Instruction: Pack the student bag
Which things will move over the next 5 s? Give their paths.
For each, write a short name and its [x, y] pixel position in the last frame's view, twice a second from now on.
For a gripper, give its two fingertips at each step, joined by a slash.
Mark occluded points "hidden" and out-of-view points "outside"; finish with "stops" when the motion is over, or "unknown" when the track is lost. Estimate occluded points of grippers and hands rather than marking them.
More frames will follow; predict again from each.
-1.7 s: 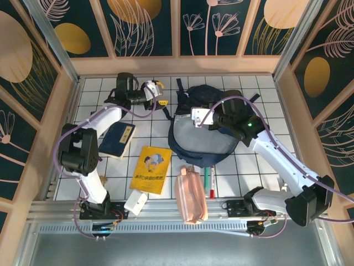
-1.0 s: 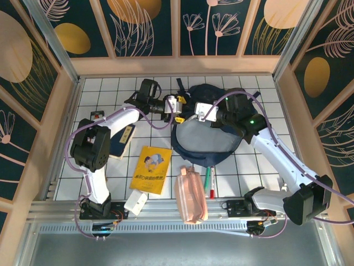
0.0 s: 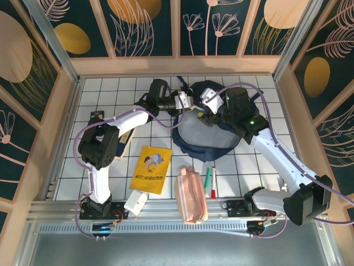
navy backpack with grey lining: [208, 120] [201, 114] [199, 112] [200, 115] [199, 115] [199, 115] [199, 116] [197, 115] [189, 109] [190, 116] [187, 115]
robot's left gripper: [193, 103]/[193, 104] [189, 95]/[190, 96] [161, 88]/[169, 99] [165, 113]/[170, 123] [170, 121]/[172, 128] [171, 119]/[173, 124] [174, 122]/[174, 122] [166, 113]/[166, 113] [159, 93]/[159, 93] [148, 87]/[158, 99] [176, 91]/[181, 112]
robot's right gripper: [200, 113]/[212, 98] [214, 105]/[220, 100] [212, 89]/[213, 88] [214, 89]/[215, 88] [214, 88]/[215, 87] [212, 88]/[213, 87] [212, 88]/[212, 88] [213, 93]/[213, 92] [209, 100]/[210, 99] [203, 94]/[204, 93] [200, 93]/[201, 92]

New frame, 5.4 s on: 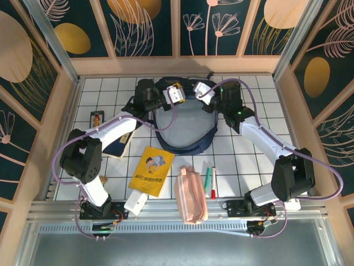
navy backpack with grey lining: [186, 115] [182, 109] [179, 103] [175, 102] stops
yellow picture book: [152, 171] [152, 171] [152, 171] [152, 171] [151, 171] [150, 171] [150, 172] [152, 169] [157, 161] [162, 154] [166, 150]
robot's left gripper: [180, 87]/[183, 95] [175, 81]/[176, 83] [174, 76]/[176, 77] [162, 75]/[163, 76] [163, 76]/[164, 77] [163, 76]/[164, 77] [164, 76]/[165, 77] [164, 77]/[165, 78] [164, 77]/[165, 78] [164, 78]/[165, 79] [164, 82]/[165, 84]
robot's right gripper: [198, 94]/[198, 93] [185, 108]/[199, 100] [173, 153]/[183, 148] [170, 161]/[180, 157] [169, 160]/[174, 158] [166, 155]/[173, 152] [168, 155]/[171, 153] [169, 151]/[169, 151] [165, 132]/[165, 132] [165, 119]/[165, 119] [186, 121]/[186, 121]

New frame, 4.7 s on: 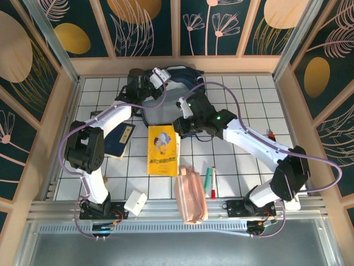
yellow picture book: [164, 151] [168, 149] [172, 148] [173, 147] [170, 149] [169, 144] [171, 116] [171, 99] [171, 96] stops
robot's right gripper: [174, 126]/[174, 126] [183, 123]/[186, 123] [181, 133]/[193, 133] [179, 146]/[186, 147] [178, 148]/[181, 148] [178, 146]/[178, 146] [184, 116]/[184, 117] [178, 96]/[178, 97] [171, 98]/[171, 99] [179, 97]/[181, 107] [165, 119]/[174, 122]

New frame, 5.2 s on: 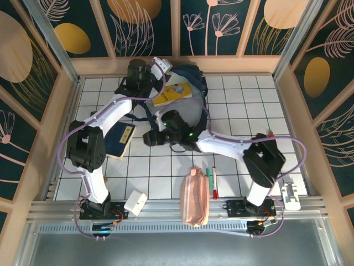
dark blue notebook: [117, 140] [117, 140] [116, 139] [115, 137] [117, 134] stops
robot's right gripper: [145, 138]/[154, 135] [124, 160]/[127, 144] [120, 162]/[121, 147] [119, 155]/[120, 151] [123, 148]/[123, 148] [128, 144]/[128, 133] [122, 155]/[122, 142] [126, 148]/[126, 148] [140, 146]/[140, 146] [130, 131]/[140, 128] [124, 139]/[132, 142]

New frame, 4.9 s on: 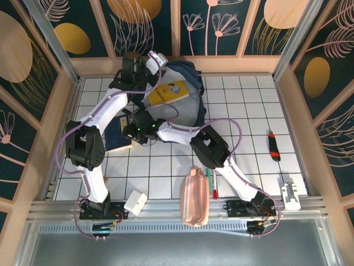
dark blue notebook: [117, 133] [116, 133] [116, 133] [122, 134] [133, 137] [142, 139] [142, 139] [142, 138] [142, 138] [142, 138] [145, 137]
robot's left gripper: [162, 66]/[163, 67] [162, 67]/[163, 69] [162, 67]/[163, 69] [162, 67]/[163, 69] [162, 71]/[163, 72] [162, 72]/[163, 73] [162, 72]/[163, 74] [163, 71]/[164, 72] [163, 72]/[164, 74] stops
robot's right gripper: [125, 135]/[133, 139] [128, 139]/[132, 142] [129, 140]/[129, 140] [140, 134]/[140, 134] [148, 133]/[154, 133] [137, 152]/[146, 140] [147, 143]/[161, 138] [151, 143]/[163, 140] [156, 147]/[161, 146] [157, 147]/[157, 147] [155, 133]/[155, 133]

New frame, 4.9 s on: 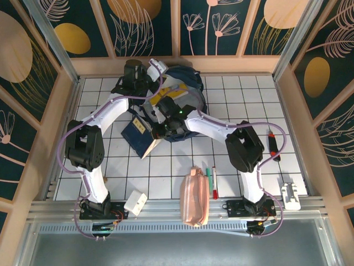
navy backpack with grey lining: [172, 103] [172, 103] [171, 103] [171, 103] [170, 105] [170, 106] [170, 108] [171, 109] [172, 111] [174, 112] [175, 114]
yellow picture book: [169, 95] [168, 95] [168, 95] [168, 95] [168, 96] [167, 97] [166, 98] [167, 98] [167, 100] [167, 102] [168, 104]
dark blue notebook: [142, 137] [157, 133] [173, 129] [173, 129] [171, 131] [172, 122] [174, 113] [178, 107] [175, 106] [172, 106] [169, 105]
robot's left gripper: [163, 74]/[164, 75] [163, 75]/[164, 76] [164, 79]/[165, 81] [164, 80]/[165, 81] [164, 79]/[164, 81] [163, 79]/[164, 81] [160, 78]/[161, 79] [164, 79]/[165, 80] [169, 83]/[170, 84] stops
robot's right gripper: [155, 137]/[155, 137] [172, 114]/[172, 114] [192, 118]/[200, 117] [184, 117]/[193, 116] [181, 127]/[187, 128] [181, 131]/[181, 131] [188, 114]/[189, 114] [189, 104]/[189, 105] [180, 104]/[180, 105] [162, 102]/[164, 108] [167, 107]/[169, 108]

